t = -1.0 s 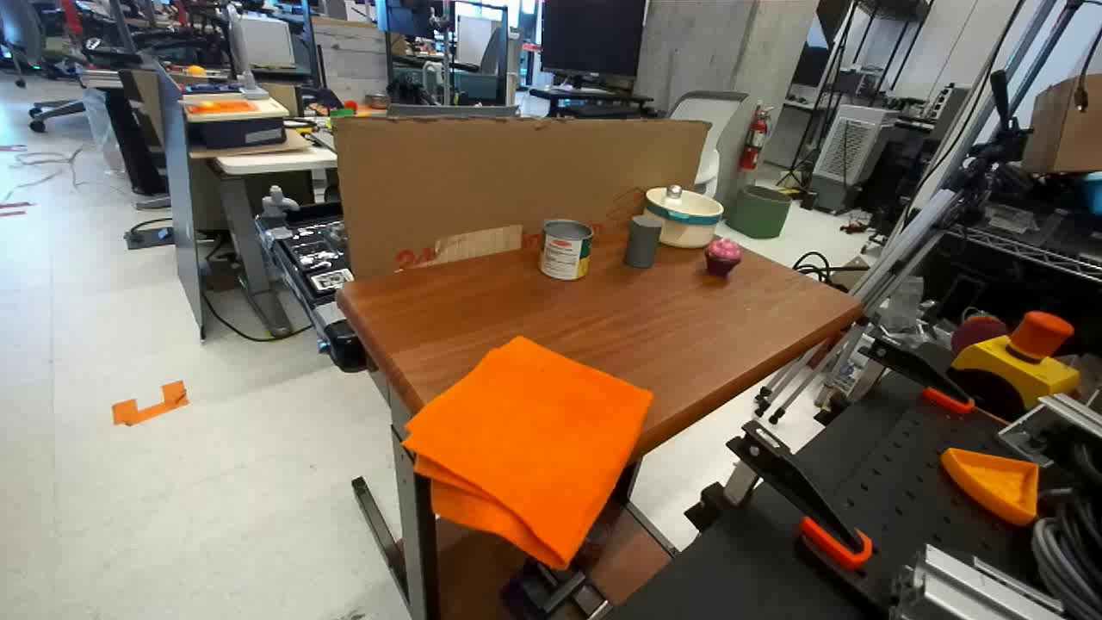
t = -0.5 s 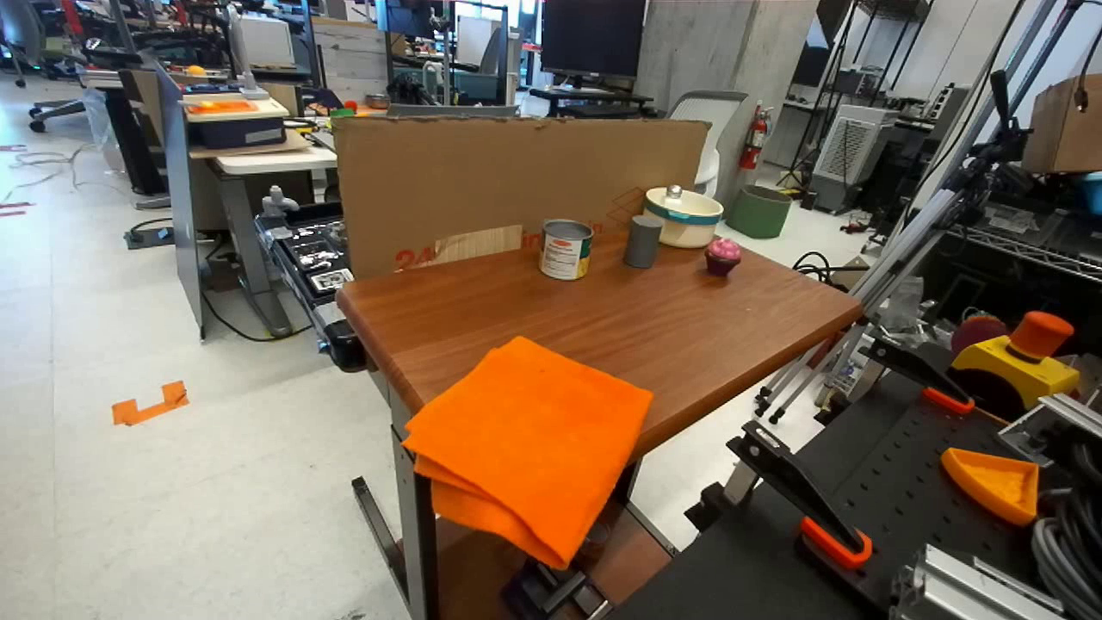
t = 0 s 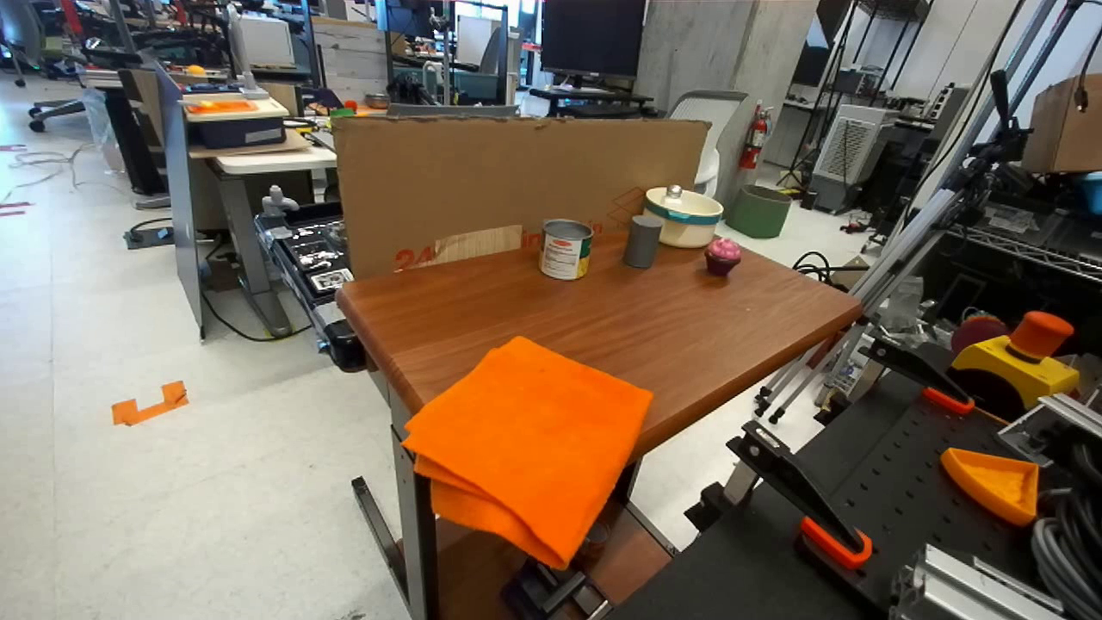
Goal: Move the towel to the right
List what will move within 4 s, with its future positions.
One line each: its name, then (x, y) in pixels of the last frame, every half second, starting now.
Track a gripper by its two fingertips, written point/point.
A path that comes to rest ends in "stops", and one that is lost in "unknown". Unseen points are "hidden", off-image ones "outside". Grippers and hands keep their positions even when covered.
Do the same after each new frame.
folded orange towel: (529, 446) (529, 446) (529, 446) (529, 446) (529, 446) (529, 446) (529, 446) (592, 373) (644, 339)
black robot gripper: outside outside outside (689, 238)/(721, 212) (620, 351)/(656, 300) (515, 388)/(563, 334) (484, 427)/(542, 379) (563, 364)/(618, 333) (619, 333)/(672, 313)

